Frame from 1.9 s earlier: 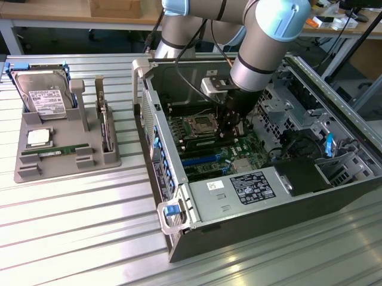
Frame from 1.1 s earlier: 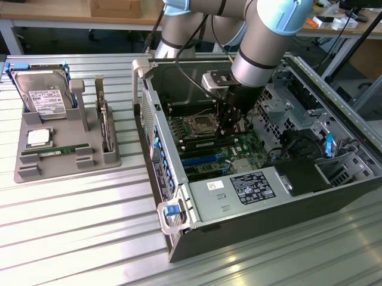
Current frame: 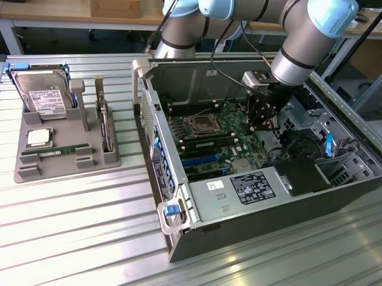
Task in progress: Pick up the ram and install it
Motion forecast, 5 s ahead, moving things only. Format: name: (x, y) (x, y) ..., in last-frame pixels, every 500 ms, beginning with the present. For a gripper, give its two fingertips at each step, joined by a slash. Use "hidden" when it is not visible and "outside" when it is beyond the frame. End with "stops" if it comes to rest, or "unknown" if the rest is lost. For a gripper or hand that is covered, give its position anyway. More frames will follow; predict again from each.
gripper: (249, 132)/(249, 132) (255, 126)/(255, 126) (257, 121)/(257, 121) (257, 121)/(257, 121) (250, 123)/(250, 123) (239, 131)/(239, 131) (235, 137)/(235, 137) (235, 135)/(235, 135) (221, 136)/(221, 137) (201, 140)/(201, 140) (193, 143)/(193, 143)

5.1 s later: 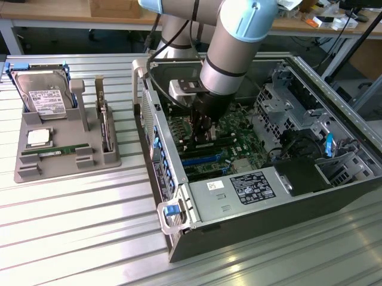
gripper: (193, 143)/(193, 144) (198, 139)/(198, 139) (211, 137)/(211, 138) (227, 135)/(227, 135) (242, 133)/(242, 134) (250, 131)/(250, 131) (257, 126)/(257, 126) (262, 122)/(262, 122) (267, 115)/(267, 115) stops

